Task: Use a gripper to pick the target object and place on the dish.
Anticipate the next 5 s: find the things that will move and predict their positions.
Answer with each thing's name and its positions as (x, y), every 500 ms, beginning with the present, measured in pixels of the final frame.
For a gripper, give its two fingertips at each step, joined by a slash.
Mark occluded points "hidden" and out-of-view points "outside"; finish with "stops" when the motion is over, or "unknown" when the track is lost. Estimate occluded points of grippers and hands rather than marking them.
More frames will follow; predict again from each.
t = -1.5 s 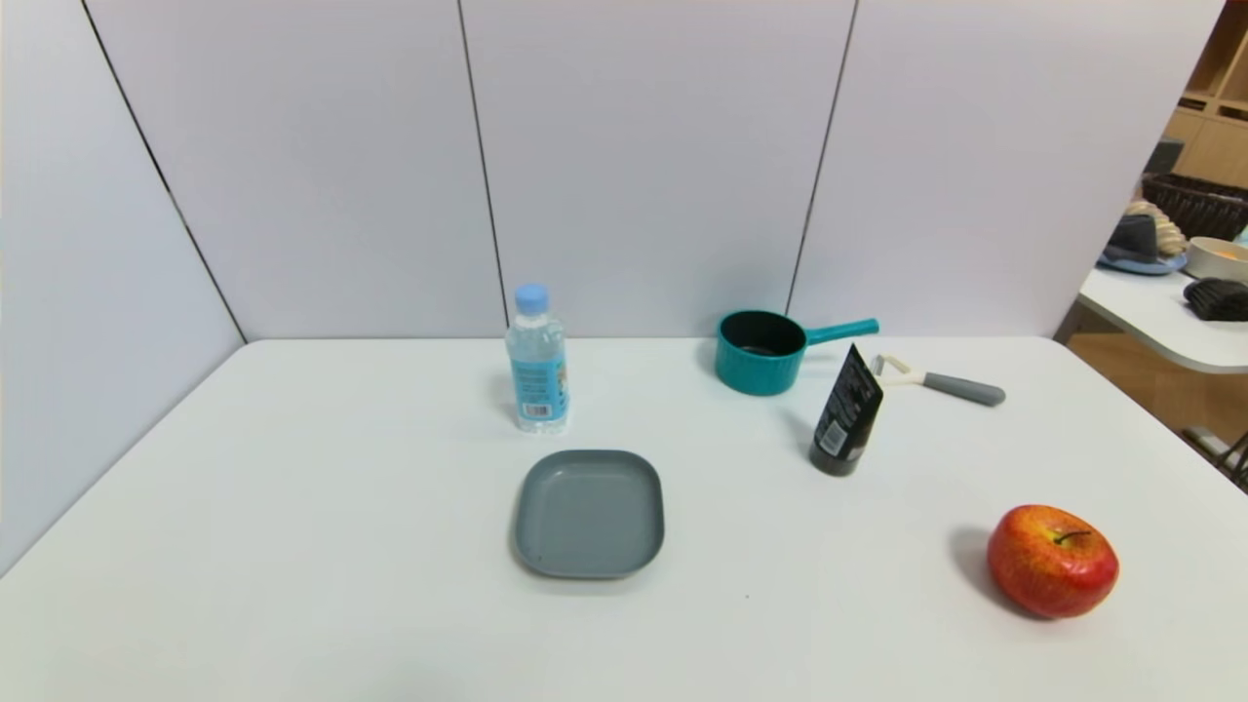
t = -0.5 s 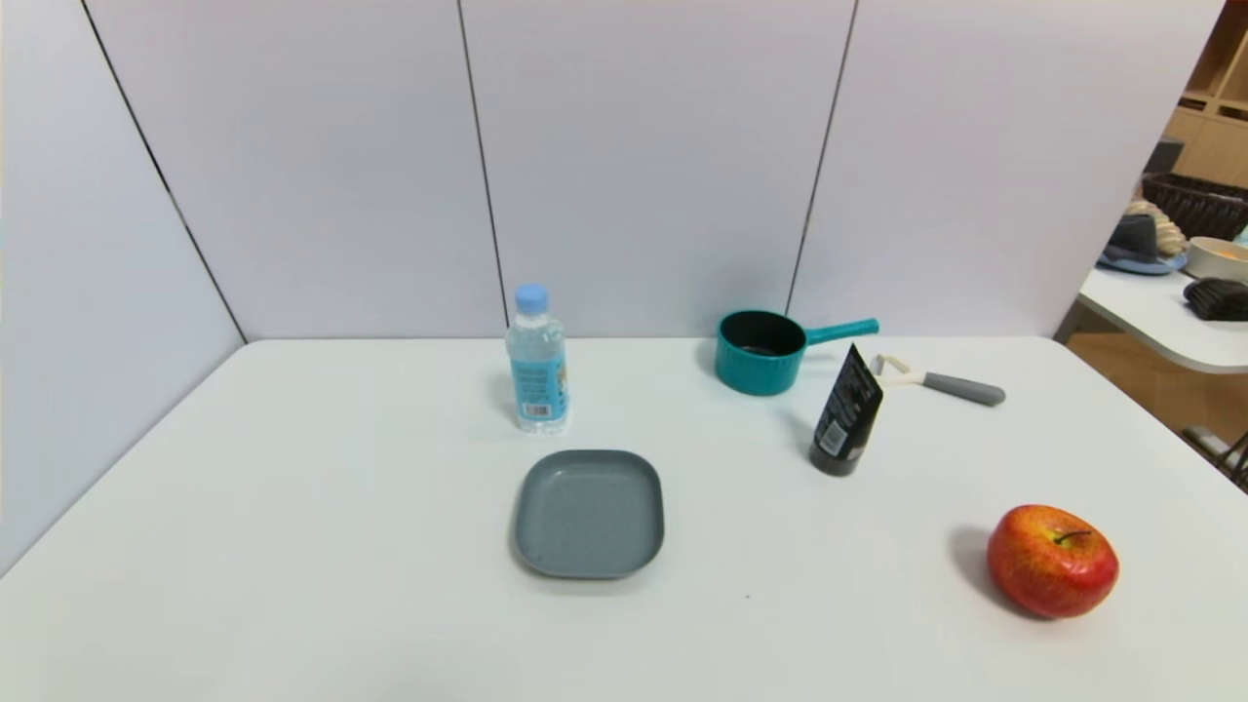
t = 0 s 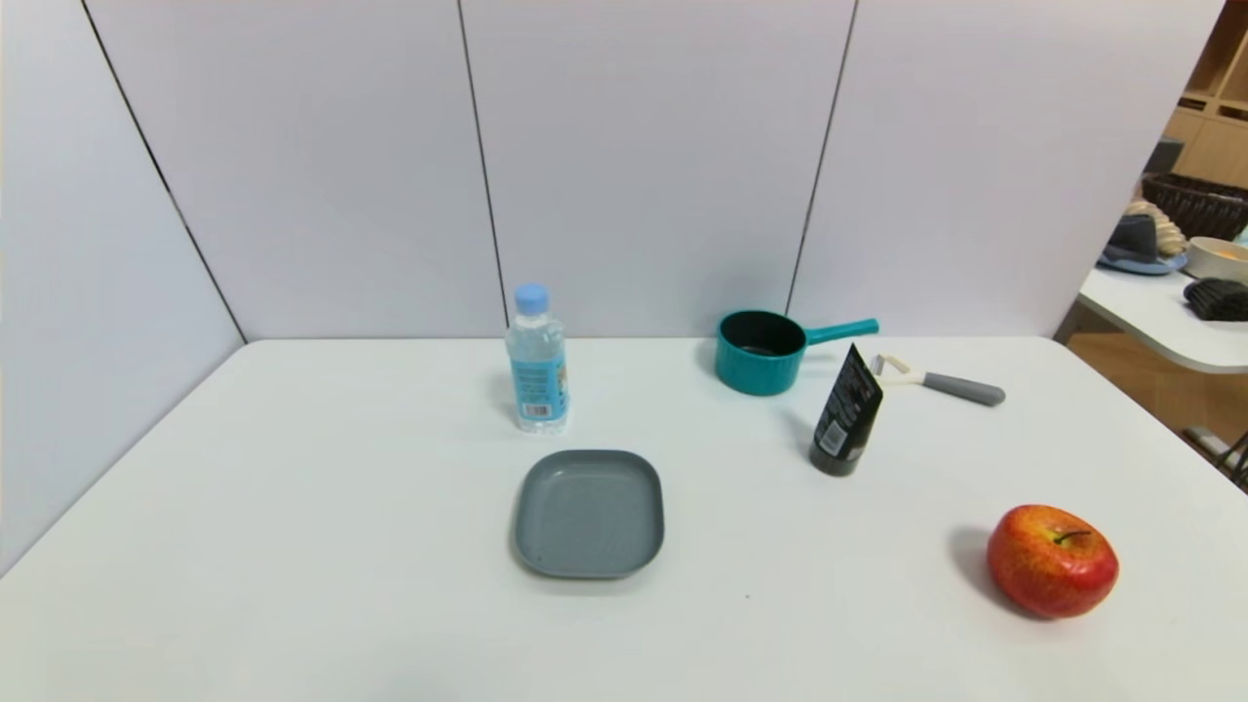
robot's right gripper: outside outside outside outside (740, 170)/(822, 129) (721, 284)/(787, 246) (718, 335)/(778, 298) (713, 358)/(770, 320) (718, 372)/(772, 334) (713, 382)/(765, 343) (714, 389)/(765, 350)

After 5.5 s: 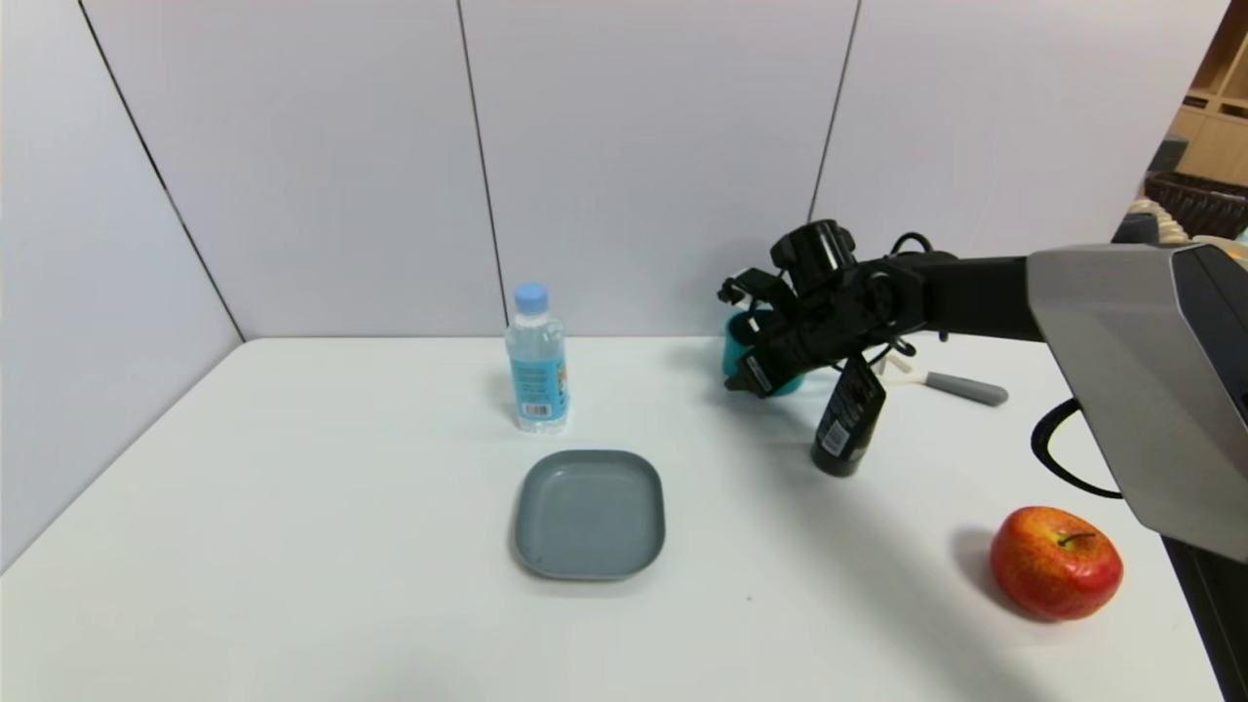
teal saucepan: (780, 351) (795, 347) (789, 335) (783, 318) (777, 300) (768, 286) (696, 339) (646, 424) (619, 461) (607, 479) (602, 485)
robot's right gripper: (723, 379)/(754, 355) (736, 366)/(740, 363) (728, 347)/(732, 344) (715, 306)/(718, 303) (696, 249)/(700, 245) (695, 322)/(698, 316) (618, 398)/(621, 391) (577, 489)/(580, 481) (564, 521)/(566, 514) (554, 532)/(556, 524) (553, 536)/(556, 528)

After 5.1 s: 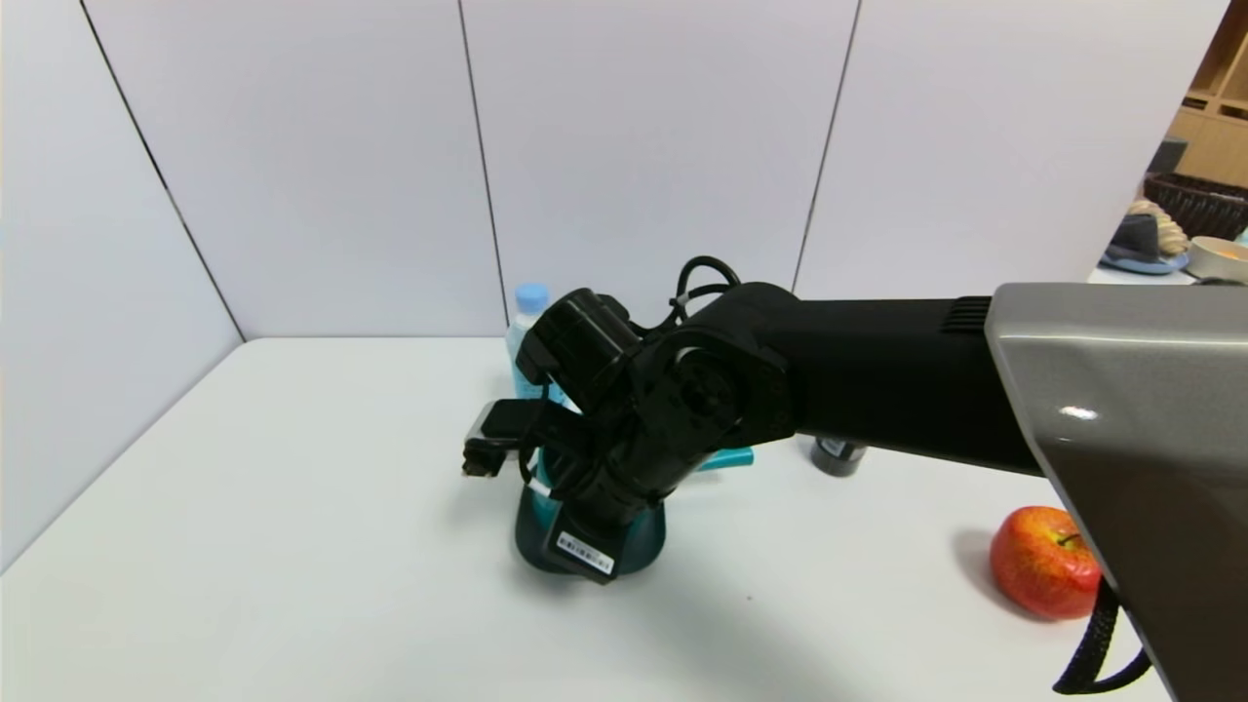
robot's right gripper: (545, 535)/(552, 515) (530, 557)/(556, 484) (507, 528)/(544, 432) (491, 388)/(554, 281) (601, 183)/(699, 112) (803, 29)/outside outside outside stops

